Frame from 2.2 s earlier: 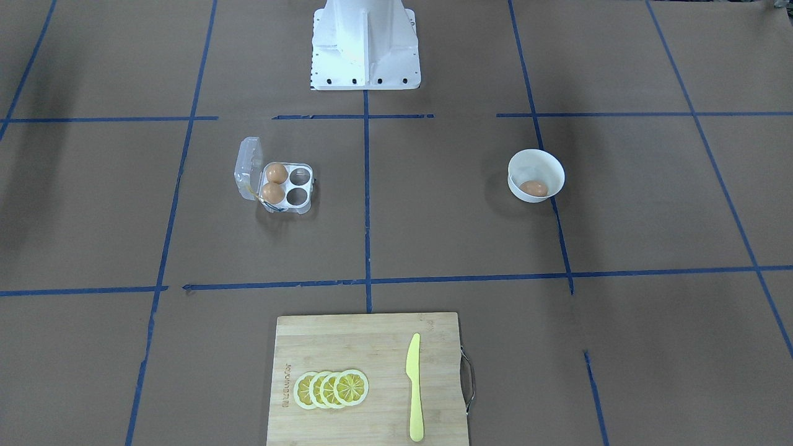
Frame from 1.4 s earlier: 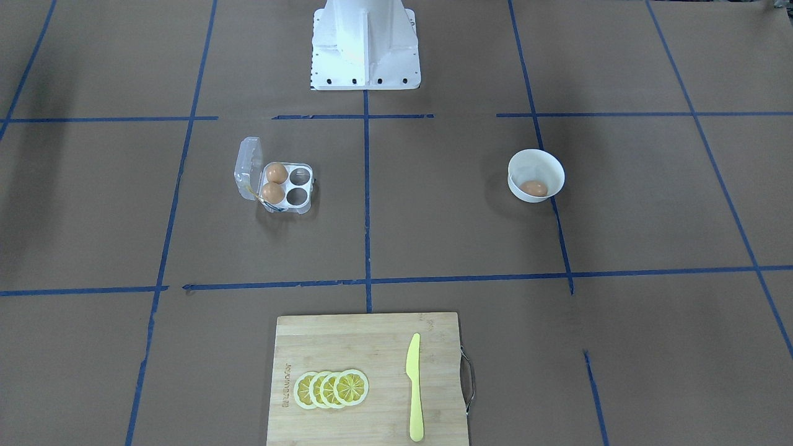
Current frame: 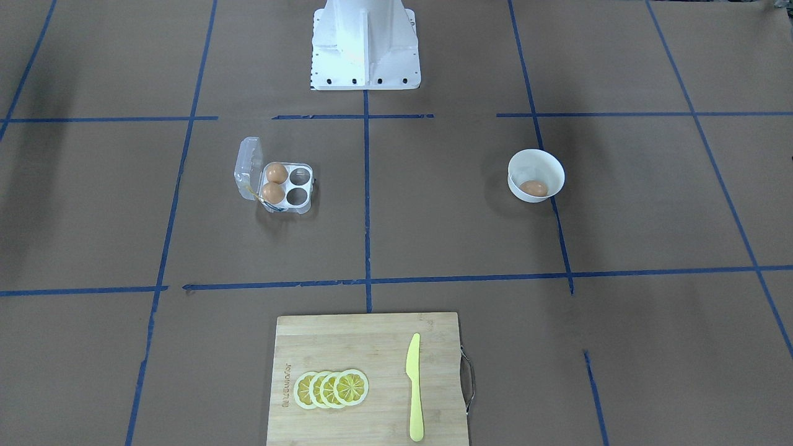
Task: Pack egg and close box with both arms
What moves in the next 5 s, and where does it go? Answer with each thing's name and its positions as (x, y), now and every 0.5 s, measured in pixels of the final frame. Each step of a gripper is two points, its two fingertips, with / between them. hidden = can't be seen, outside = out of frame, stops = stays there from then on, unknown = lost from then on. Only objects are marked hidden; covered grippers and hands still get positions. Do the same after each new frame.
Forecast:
robot's left gripper: outside (754, 186)/(714, 181) (658, 176)/(630, 178) (582, 171)/(559, 181) (556, 169)/(539, 185) (547, 172)/(533, 190) (542, 172)/(530, 190) stops

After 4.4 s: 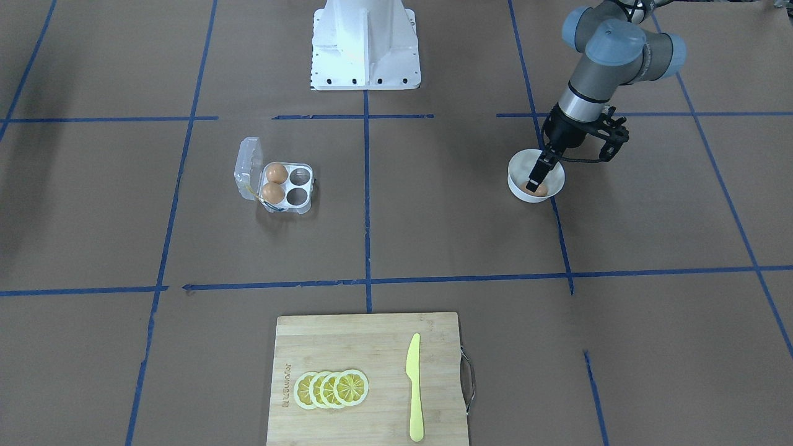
brown egg: (534, 188) (536, 187) (539, 186) (538, 182) (531, 171) (523, 161) (450, 162) (362, 166) (316, 165) (295, 162) (297, 169)
robot's left gripper: (541, 175)/(530, 191) (541, 176)/(531, 191) (541, 177)/(531, 191) (541, 179)/(533, 190) (540, 176)/(531, 187) (528, 156)/(517, 166) (462, 147)/(446, 154) (370, 160)/(349, 164) (312, 165)/(289, 166) (304, 162)/(281, 162) (306, 163)/(279, 164)

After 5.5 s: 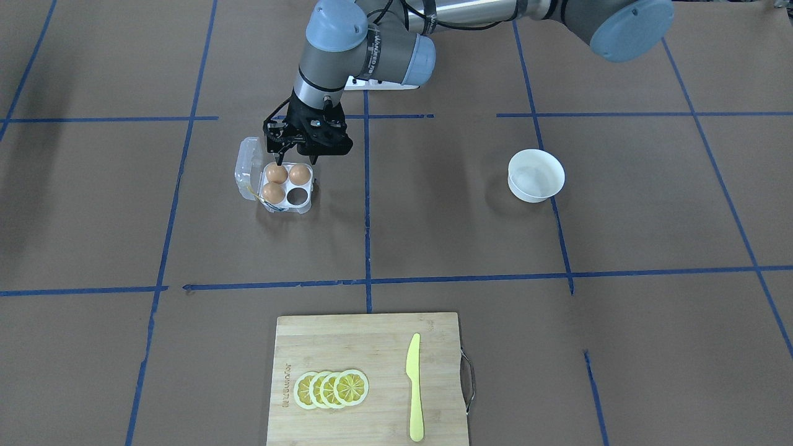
robot's left gripper: (309, 164)/(278, 164) (352, 169)/(321, 168) (432, 184)/(401, 180) (493, 206)/(459, 200) (553, 213)/(518, 205) (696, 204)/(656, 192) outside/(787, 189) outside outside outside outside
robot's right gripper: outside outside (124, 193)/(84, 196) (293, 179)/(254, 179) (325, 155)/(283, 154) (197, 173)/(152, 170) outside outside outside outside outside

